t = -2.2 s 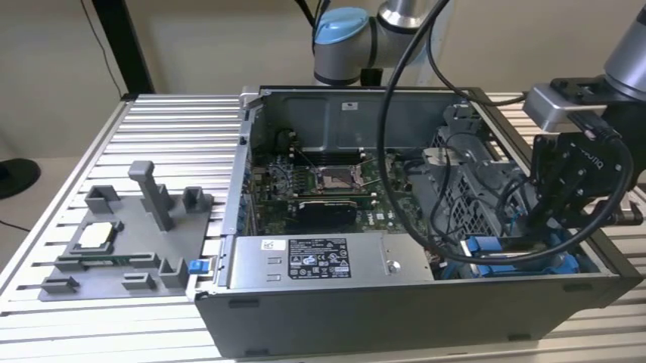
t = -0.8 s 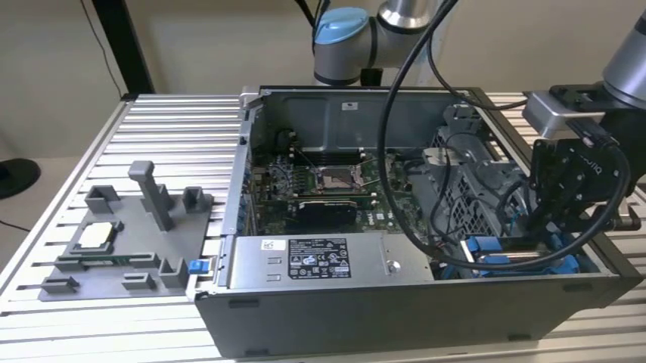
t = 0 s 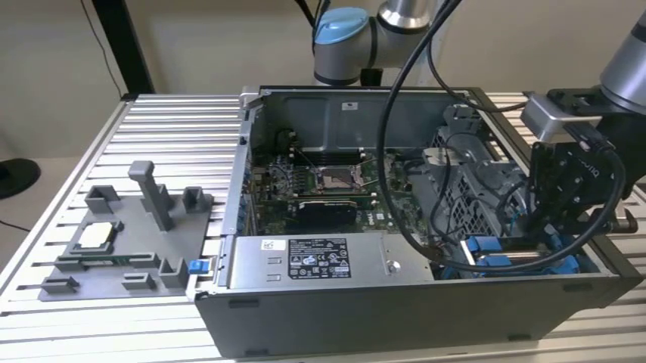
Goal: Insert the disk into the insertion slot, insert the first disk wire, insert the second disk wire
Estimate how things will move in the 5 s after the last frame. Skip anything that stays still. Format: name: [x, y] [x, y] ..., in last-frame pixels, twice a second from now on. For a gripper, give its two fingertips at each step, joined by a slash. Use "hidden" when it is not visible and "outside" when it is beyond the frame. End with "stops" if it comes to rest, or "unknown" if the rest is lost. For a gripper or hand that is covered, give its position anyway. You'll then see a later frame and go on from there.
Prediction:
gripper: [533, 234]/[533, 234] [532, 236]/[532, 236] [530, 238]/[530, 238] [530, 239]/[530, 239] [519, 204]/[557, 261] [524, 195]/[565, 252] [529, 188]/[571, 246] [532, 183]/[576, 240] [533, 181]/[578, 239] [534, 181]/[579, 239] [541, 180]/[587, 238]

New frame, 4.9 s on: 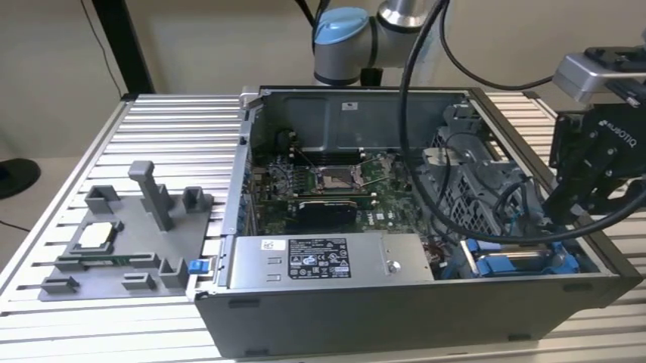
gripper: [540, 180]/[585, 238] [548, 180]/[595, 238] [555, 180]/[604, 237] [550, 179]/[598, 236] [554, 177]/[602, 233] [552, 177]/[600, 232] [548, 175]/[594, 229] [557, 205]/[557, 205] [556, 205]/[556, 205] [547, 173]/[592, 226] [546, 174]/[590, 227]

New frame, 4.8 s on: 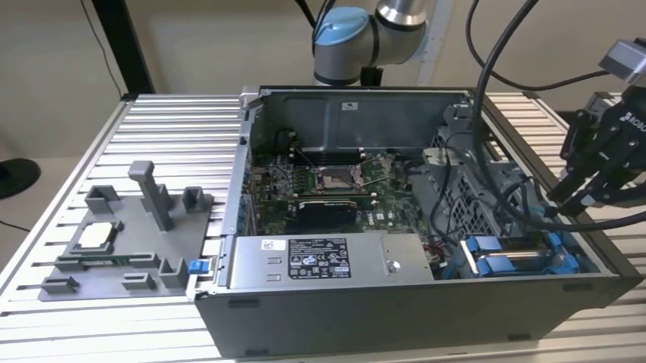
gripper: [547, 174]/[592, 226] [544, 176]/[588, 228] [542, 177]/[585, 230] [542, 177]/[585, 230] [541, 178]/[585, 230] [541, 178]/[584, 231] [553, 209]/[553, 209] [553, 209]/[553, 209] [556, 204]/[556, 204] [557, 198]/[557, 198] [547, 198]/[547, 198]

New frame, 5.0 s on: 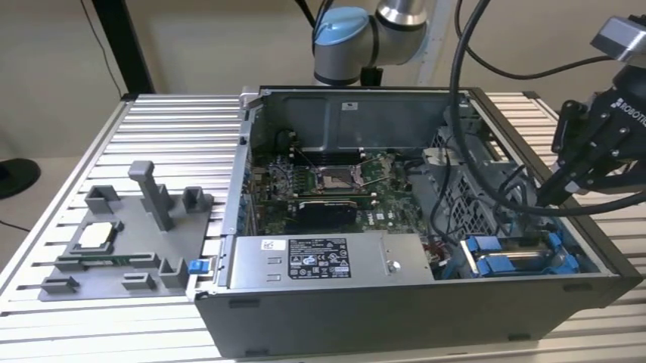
disk data cable with blue connector: [522, 183] [515, 182] [510, 184] [508, 187] [508, 189] [508, 191] stops
gripper: [547, 198]/[547, 198] [535, 199]/[535, 199] [527, 202]/[527, 202] [526, 205]/[526, 205] [526, 209]/[526, 209] [527, 211]/[527, 211] stops

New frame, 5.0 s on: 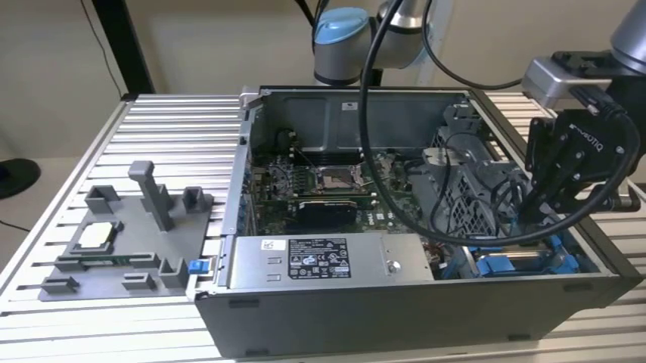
gripper: [527, 215]/[527, 215] [527, 216]/[527, 216] [527, 216]/[527, 216] [527, 218]/[527, 218] [526, 220]/[526, 220] [526, 224]/[526, 224] [526, 226]/[526, 226] stops

